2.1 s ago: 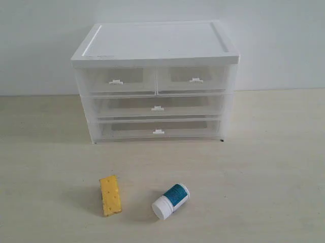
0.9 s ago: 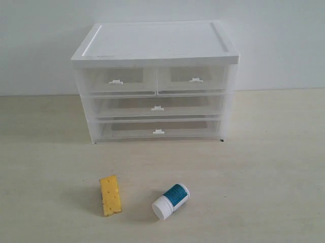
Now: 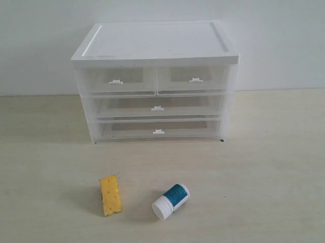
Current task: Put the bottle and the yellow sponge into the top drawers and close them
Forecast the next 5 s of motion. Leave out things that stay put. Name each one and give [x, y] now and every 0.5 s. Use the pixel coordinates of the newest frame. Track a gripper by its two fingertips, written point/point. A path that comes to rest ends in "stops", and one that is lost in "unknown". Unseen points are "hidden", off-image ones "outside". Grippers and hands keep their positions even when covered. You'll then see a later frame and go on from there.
robot's left gripper: outside outside outside outside [17, 110]/[18, 109] [52, 106]/[53, 105] [50, 101]/[50, 101] [87, 80]/[88, 80] [96, 78]/[108, 68] [102, 78]/[113, 68] [102, 80]/[113, 70]
robot's right gripper: outside outside outside [218, 141]/[218, 141] [213, 83]/[213, 83] [186, 102]/[186, 102] [160, 103]/[160, 103] [162, 100]/[162, 100] [184, 107]/[184, 107] [190, 103]/[190, 103] [189, 79]/[195, 97]

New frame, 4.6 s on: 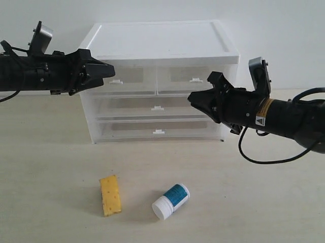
small clear plastic drawer: [192, 79] [192, 79] [192, 79] [192, 79] [191, 79] [194, 86] [199, 96] [201, 102] stops
robot's left gripper: [102, 79]/[113, 69] [101, 79]/[113, 70] [101, 78]/[113, 71] [101, 78]/[113, 71] [100, 79]/[113, 72] [100, 79]/[113, 72] [101, 80]/[113, 72] [100, 82]/[113, 75] [98, 88]/[115, 78] [96, 92]/[114, 82] [97, 92]/[114, 82]
robot's right gripper: [190, 98]/[191, 101] [190, 77]/[196, 96] [190, 71]/[196, 88] [195, 77]/[197, 82] [193, 81]/[194, 82] [194, 91]/[194, 92] [201, 106]/[202, 107] [202, 113]/[203, 114] [192, 124]/[206, 139] [181, 175]/[204, 181] [179, 191]/[202, 182]

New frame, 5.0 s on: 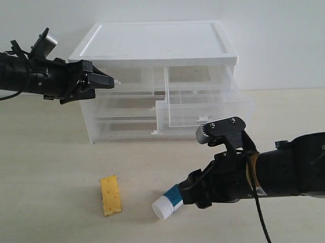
white bottle with teal label: [171, 201] [180, 204] [189, 207] [203, 211] [214, 203] [194, 135] [209, 70] [190, 91] [185, 105] stops
robot's right gripper: [179, 191]/[202, 182] [169, 189]/[193, 191] [166, 184]/[190, 189] [186, 204]/[212, 199] [198, 209]/[214, 202] [162, 111]/[182, 105] [189, 60]/[208, 59] [173, 71]/[193, 71] [189, 58]/[216, 59] [204, 103]/[236, 101] [186, 145]/[212, 141]

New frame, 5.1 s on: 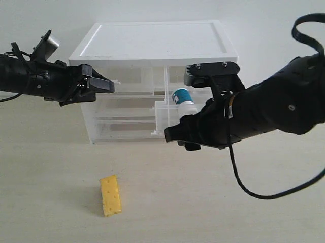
white bottle with teal label: [185, 105] [184, 79] hidden hidden [181, 74] [181, 74] [181, 74] hidden hidden hidden hidden
small clear plastic drawer: [202, 104] [193, 84] [191, 79] stops
robot's left gripper: [97, 95]/[114, 87] [97, 95]/[114, 87] [94, 94]/[112, 86] [97, 95]/[115, 87] [108, 100]/[121, 91] [105, 101]/[119, 93] [100, 99]/[115, 93] [109, 87]/[121, 75] [108, 99]/[115, 82] [112, 87]/[115, 68] [117, 86]/[118, 77]
robot's right gripper: [179, 140]/[205, 136] [185, 87]/[209, 87] [180, 85]/[203, 84] [176, 84]/[200, 81] [207, 114]/[207, 114] [198, 82]/[225, 81] [183, 82]/[207, 81] [179, 88]/[202, 87] stops

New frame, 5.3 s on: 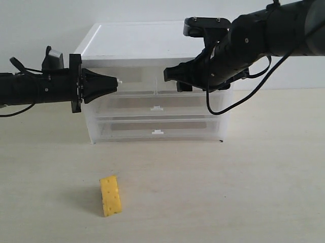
small clear plastic drawer: [191, 79] [190, 79] [186, 79] [186, 79] [186, 79] [186, 79] [187, 79] [188, 80] [188, 80] [187, 80] [184, 79]
small clear plastic drawer: [117, 80] [115, 82] [109, 84] [110, 83] [111, 84] [111, 84] [111, 84] [112, 85] [112, 88] [110, 93] [105, 94]
white plastic drawer cabinet: [155, 82] [153, 83] [145, 85] [147, 84] [148, 84] [148, 84] [149, 84] [150, 84] [150, 84] [148, 84] [146, 83]
robot's left gripper: [117, 85]/[117, 83] [115, 86]/[115, 84] [108, 90]/[109, 89] [112, 90]/[112, 89] [111, 93]/[112, 91] [111, 95]/[112, 93] [112, 95]/[112, 93] [113, 95]/[113, 94] [113, 101]/[114, 100] [112, 109]/[112, 108] [113, 130]/[113, 129]
robot's right gripper: [179, 88]/[202, 87] [178, 86]/[202, 86] [177, 89]/[200, 89] [152, 81]/[176, 81] [144, 87]/[167, 87] [148, 90]/[171, 88] [156, 79]/[180, 75] [176, 76]/[200, 72] [176, 73]/[201, 73] [174, 72]/[199, 73] [170, 69]/[195, 72]

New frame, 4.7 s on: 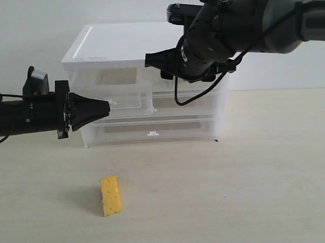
yellow sponge: [110, 195] [110, 195] [110, 195] [110, 195] [110, 195] [110, 195] [110, 195] [110, 196] [109, 196] [109, 159] [109, 122]
small clear plastic drawer: [109, 96] [103, 93] stops
robot's left gripper: [110, 112]/[111, 110] [112, 139]/[112, 138] [107, 145]/[107, 144] [107, 151]/[107, 150] [106, 151]/[107, 150] [83, 161]/[83, 161] [79, 168]/[79, 168] [72, 174]/[73, 174] [62, 181]/[63, 180] stops
robot's right gripper: [173, 71]/[198, 73] [170, 69]/[195, 72] [169, 70]/[194, 71] [165, 53]/[191, 53] [158, 72]/[184, 71] [148, 122]/[173, 121] [112, 170]/[138, 162] [106, 185]/[131, 178] [87, 194]/[114, 185] [92, 199]/[116, 192] [85, 169]/[101, 161]

